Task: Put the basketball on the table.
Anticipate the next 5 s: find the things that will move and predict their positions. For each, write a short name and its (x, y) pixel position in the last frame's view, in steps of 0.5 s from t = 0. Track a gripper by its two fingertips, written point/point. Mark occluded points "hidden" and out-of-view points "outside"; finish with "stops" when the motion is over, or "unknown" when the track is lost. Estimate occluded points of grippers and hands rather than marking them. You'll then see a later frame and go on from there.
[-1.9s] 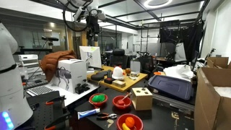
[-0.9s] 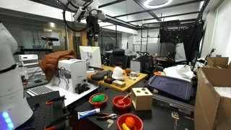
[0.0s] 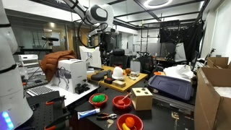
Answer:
gripper: (107, 58)/(102, 57) (113, 71)/(108, 68) (118, 82)/(114, 77) (121, 83)/(117, 79) (120, 88)/(117, 83) (120, 97)/(119, 91) (119, 108)/(119, 101) (120, 118)/(121, 109) (127, 124)/(128, 114) (130, 126)/(130, 116) (130, 127)/(130, 121)

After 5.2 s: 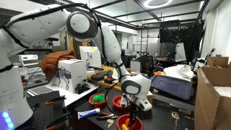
small orange basketball: (130, 123) (133, 117) (130, 102) (120, 90) (110, 90) (106, 93) (105, 97) (105, 102) (106, 105) (107, 106) (107, 107)
gripper: (130, 126)/(130, 122) (132, 122)/(132, 120) (132, 105)/(132, 102) (121, 91)/(120, 90) (111, 91)/(110, 89) (107, 94)/(105, 92) (106, 98)/(104, 96) (106, 103)/(105, 101) (106, 107)/(105, 105) (108, 107)/(107, 105) (108, 108)/(107, 106)

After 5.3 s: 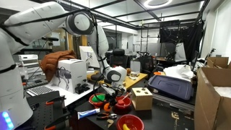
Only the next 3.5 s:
gripper: (109, 109)/(107, 106) (113, 109)/(108, 103) (117, 101)/(111, 95) (117, 87)/(111, 82) (121, 72)/(114, 68) (120, 59)/(113, 56) (117, 53)/(111, 51) (115, 48)/(110, 47)

